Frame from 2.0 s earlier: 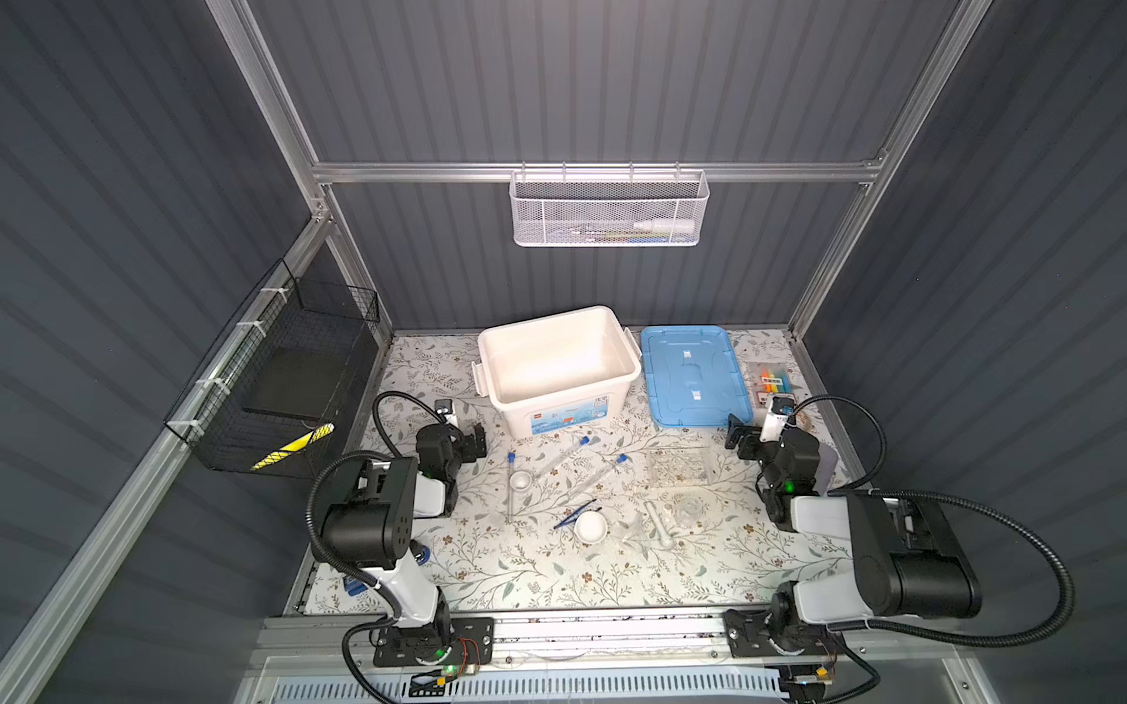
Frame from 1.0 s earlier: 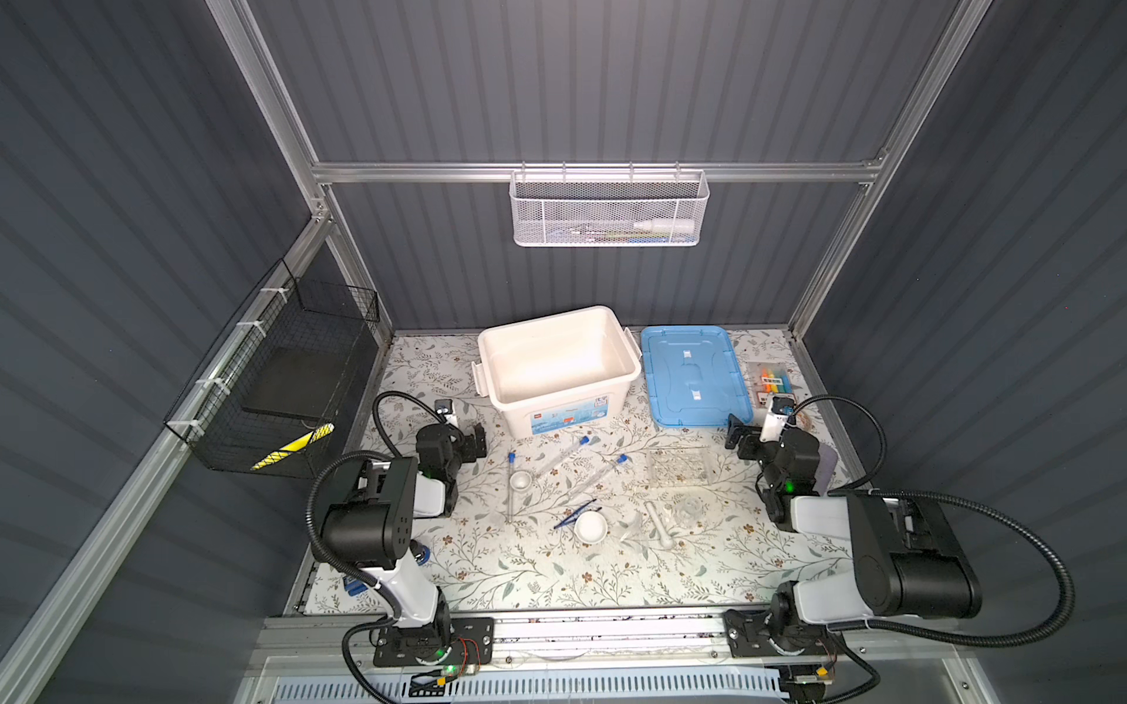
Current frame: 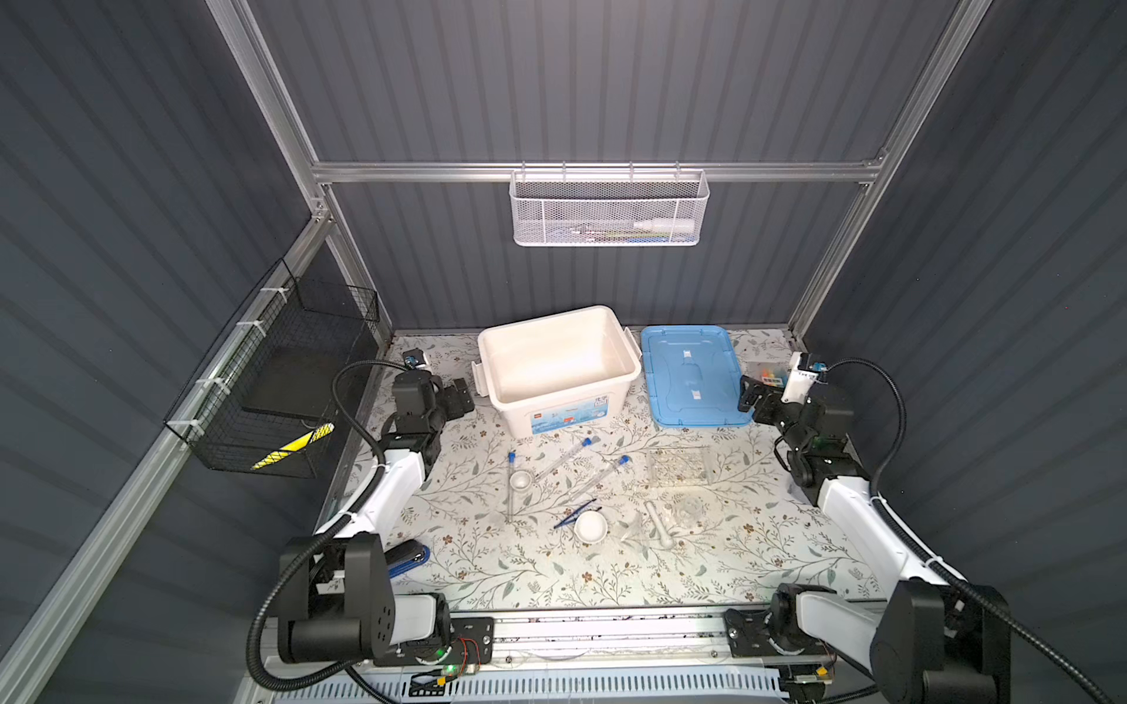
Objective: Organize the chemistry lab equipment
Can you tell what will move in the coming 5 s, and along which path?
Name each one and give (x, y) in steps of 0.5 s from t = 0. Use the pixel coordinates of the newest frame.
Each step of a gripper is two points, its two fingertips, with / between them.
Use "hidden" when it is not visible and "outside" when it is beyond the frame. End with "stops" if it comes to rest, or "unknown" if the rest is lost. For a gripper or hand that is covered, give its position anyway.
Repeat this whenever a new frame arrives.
robot's left gripper: (424, 394)/(464, 383) (436, 458)/(467, 443) (467, 489)/(491, 480) (490, 500)/(509, 495) (498, 505)/(513, 502) (497, 505)/(512, 502) (489, 507)/(504, 503) stops
robot's right gripper: (742, 379)/(784, 387) (719, 401)/(758, 409) (715, 405)/(752, 411) (711, 416)/(746, 424) (703, 425)/(735, 435) (700, 427)/(730, 438) (690, 432)/(719, 442) (685, 436)/(715, 446) stops

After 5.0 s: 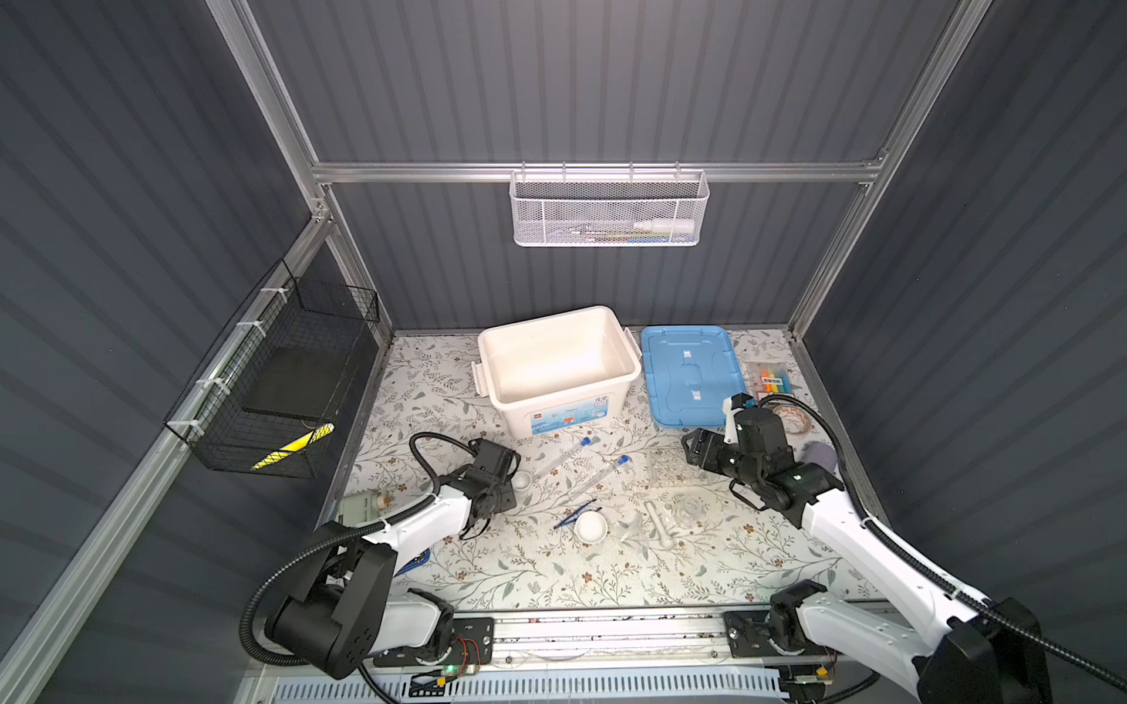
blue-capped test tube: (509, 484) (509, 484) (504, 480) (498, 475) (500, 470) (516, 464) (545, 461) (583, 461) (604, 461) stops
robot's left gripper: (489, 499)/(502, 496) (494, 499)/(500, 497) (491, 495)/(497, 493) (488, 491)/(494, 490) (499, 486)/(505, 485) (516, 476)/(522, 476) (550, 475)/(555, 476) (586, 474)/(591, 476) (603, 479)/(608, 482) stops
robot's right gripper: (683, 440)/(714, 449) (683, 440)/(714, 449) (679, 441)/(709, 450) (665, 444)/(692, 451) (650, 441)/(676, 447) (643, 443)/(669, 450) (635, 437)/(657, 445) (624, 438)/(642, 449) (622, 440)/(635, 451) (627, 433)/(636, 440) (629, 434)/(634, 438)

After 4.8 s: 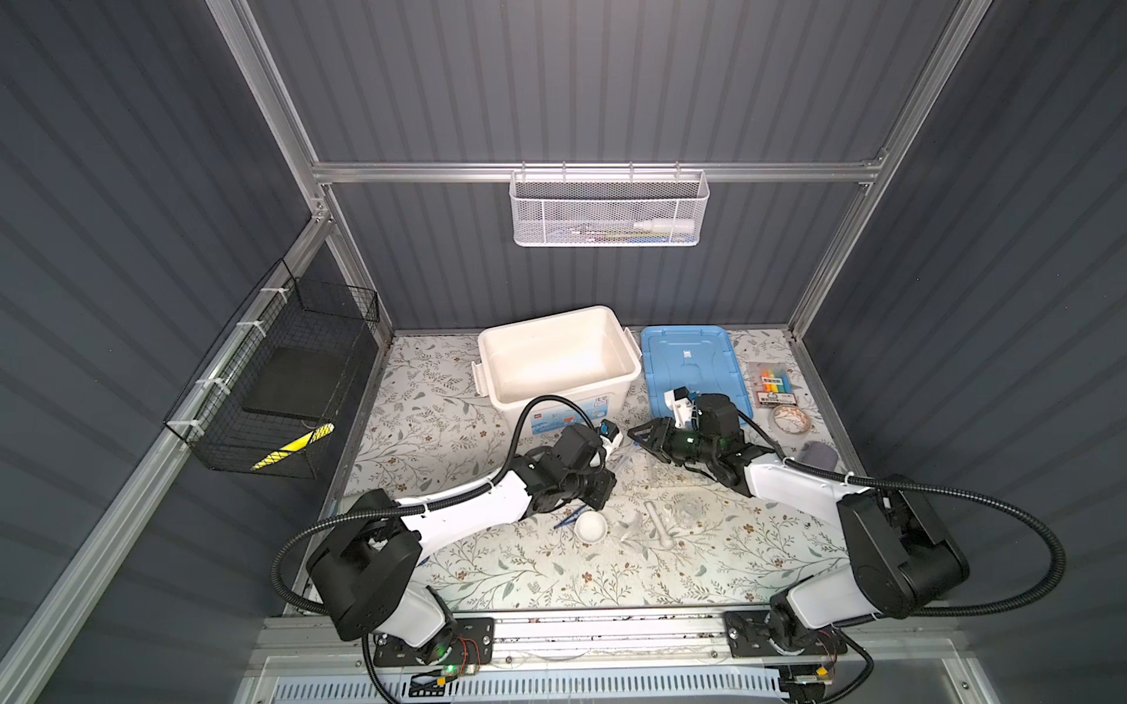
blue-capped test tube: (611, 459) (614, 459) (627, 458) (653, 442) (666, 439) (667, 439) (662, 441) (660, 442) stops
robot's left gripper: (610, 481)/(615, 484) (611, 480)/(617, 483) (603, 471)/(623, 482) (582, 452)/(615, 463) (558, 454)/(590, 457) (556, 458)/(589, 460) stops
robot's right gripper: (628, 433)/(635, 439) (631, 435)/(634, 438) (638, 430)/(641, 433) (668, 407)/(673, 409) (675, 398)/(682, 397) (665, 399)/(673, 398) (663, 403)/(671, 402) (662, 403)/(669, 402) (661, 403)/(669, 402) (659, 406)/(666, 405) (659, 416)/(667, 414)

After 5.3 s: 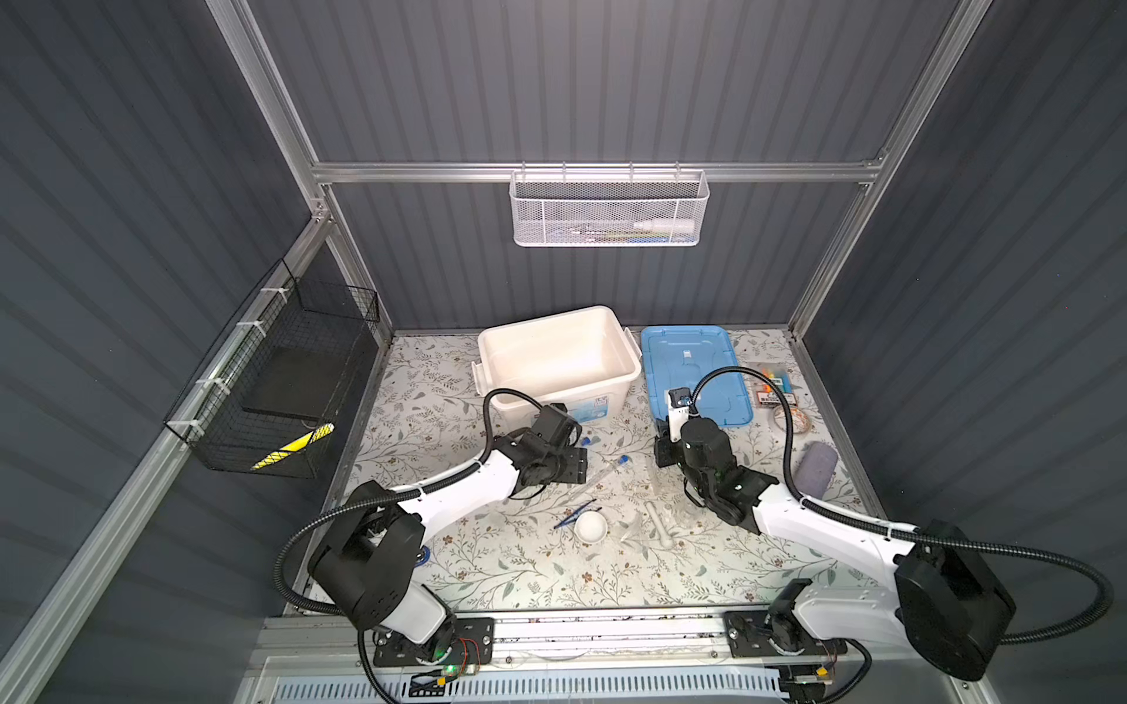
robot's right gripper: (657, 420)/(666, 418) (658, 427)/(668, 424) (660, 431)/(671, 428) (655, 437)/(673, 432) (651, 421)/(673, 416) (651, 429)/(666, 426) (656, 430)/(670, 428) (661, 429)/(674, 427) (661, 432)/(681, 429) (665, 427)/(690, 424) (670, 424)/(699, 422)

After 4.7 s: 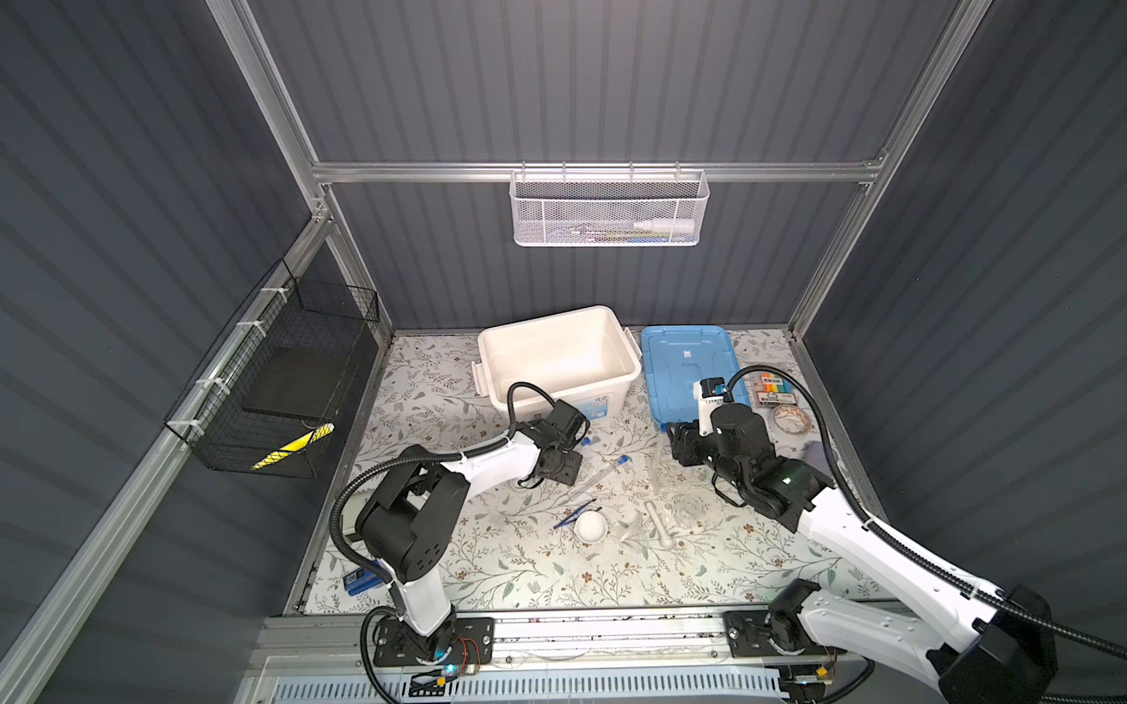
blue-capped test tube: (560, 459) (560, 459) (566, 458) (573, 446) (598, 422) (627, 413) (633, 412) (638, 412) (640, 412) (648, 415) (666, 422)
robot's left gripper: (545, 463)/(571, 471) (551, 460)/(568, 467) (565, 466)/(571, 469) (574, 461)/(579, 463) (595, 426)/(600, 429) (628, 422)/(633, 425) (632, 423)/(637, 427) (634, 424)/(639, 428) (636, 423)/(640, 427) (623, 413)/(647, 432) (606, 413)/(635, 435)
robot's right gripper: (667, 425)/(694, 423) (672, 426)/(703, 425) (680, 425)/(712, 426) (679, 423)/(712, 426) (674, 401)/(699, 408) (660, 396)/(678, 404) (651, 392)/(663, 400) (650, 389)/(659, 395) (653, 388)/(657, 390) (658, 380)/(662, 383) (685, 361)/(690, 363)

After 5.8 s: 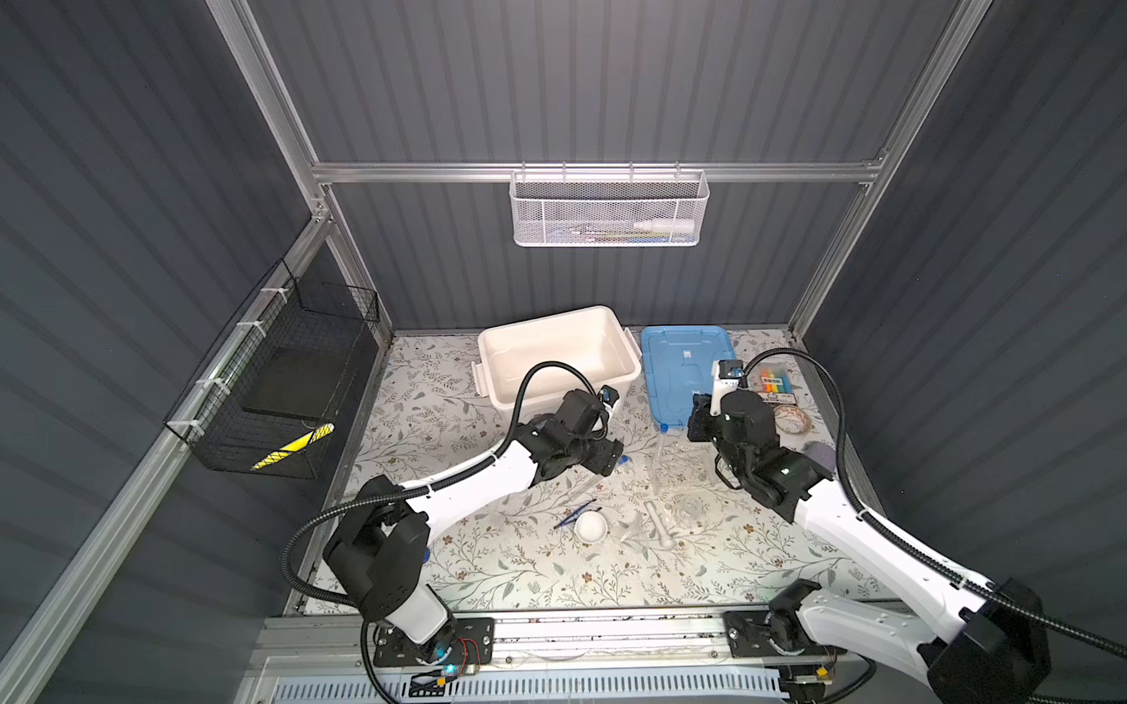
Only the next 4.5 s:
blue-capped test tube: (694, 433) (688, 437) (682, 442) (679, 445) (676, 450) stops
robot's left gripper: (591, 434)/(621, 452) (585, 445)/(615, 462) (583, 448)/(613, 465) (583, 449)/(613, 466) (582, 453)/(611, 470) (581, 454)/(610, 471) (581, 457)/(609, 474) (582, 470)/(606, 484) (584, 479)/(601, 490) (587, 482)/(596, 488)
robot's right gripper: (696, 396)/(704, 396) (691, 407)/(699, 406) (685, 410)/(693, 410) (683, 410)/(691, 410) (681, 416)/(689, 415) (680, 422)/(689, 421) (678, 424)/(693, 423) (681, 419)/(712, 418) (693, 412)/(733, 416) (700, 417)/(741, 428)

